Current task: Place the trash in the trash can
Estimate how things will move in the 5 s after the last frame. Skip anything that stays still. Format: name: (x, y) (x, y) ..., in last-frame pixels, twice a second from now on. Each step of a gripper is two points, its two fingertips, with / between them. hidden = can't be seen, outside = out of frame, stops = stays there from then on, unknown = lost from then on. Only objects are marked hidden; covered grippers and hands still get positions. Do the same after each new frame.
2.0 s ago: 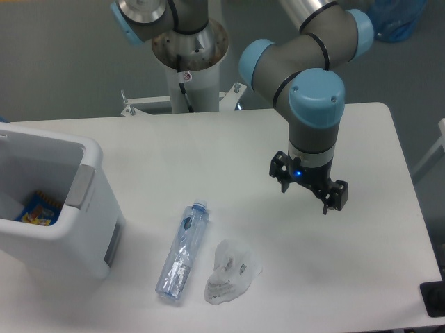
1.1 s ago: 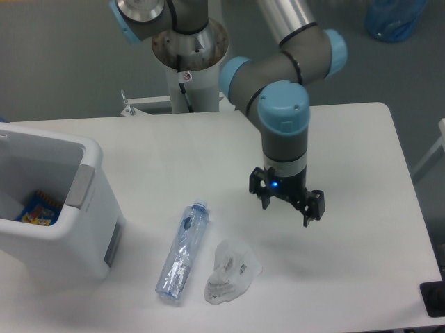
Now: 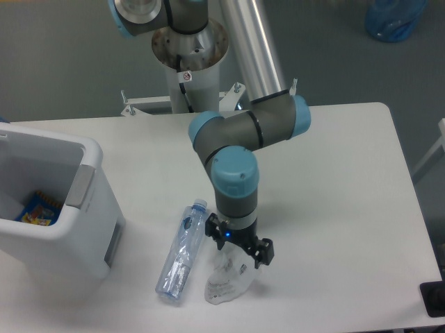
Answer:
crumpled white plastic wrapper: (232, 273) (232, 279) (221, 284) (193, 282) (118, 245) (43, 201) (22, 178) hidden hidden hidden hidden
gripper: (257, 266)/(223, 249) (238, 272)/(221, 264) (230, 273)/(230, 273) (205, 262)/(205, 262) (139, 227)/(139, 227) (46, 178)/(46, 178) (12, 169)/outside (36, 174)/outside (106, 195)/(58, 174) (182, 216)/(130, 198) (200, 250)/(151, 234)

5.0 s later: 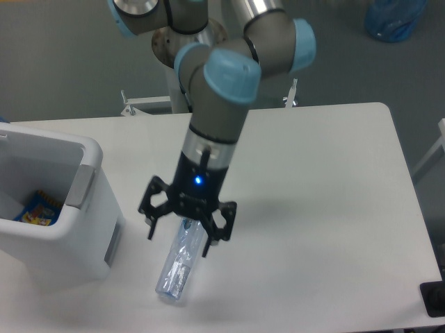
clear plastic bottle: (183, 252) (183, 252) (183, 252) (183, 252) (184, 253) (183, 253) (154, 243) (117, 230) (80, 217) (61, 207) (47, 199)
gripper: (200, 250)/(151, 234) (222, 276)/(178, 265) (204, 288)/(164, 274) (193, 289)/(156, 275) (193, 290)/(157, 276) (180, 287)/(169, 283) (182, 287)/(170, 283) (159, 283)/(144, 278) (95, 241)/(75, 230) outside outside

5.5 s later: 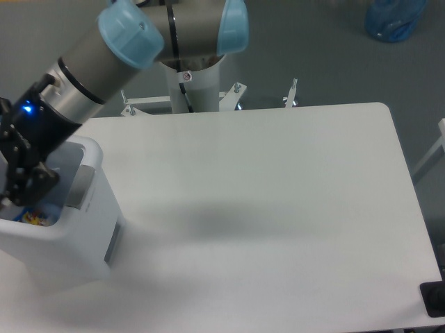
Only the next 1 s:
clear plastic bottle: (33, 191) (33, 187) (33, 182)
gripper: outside (84, 222)/(44, 179) (205, 251)/(161, 221)

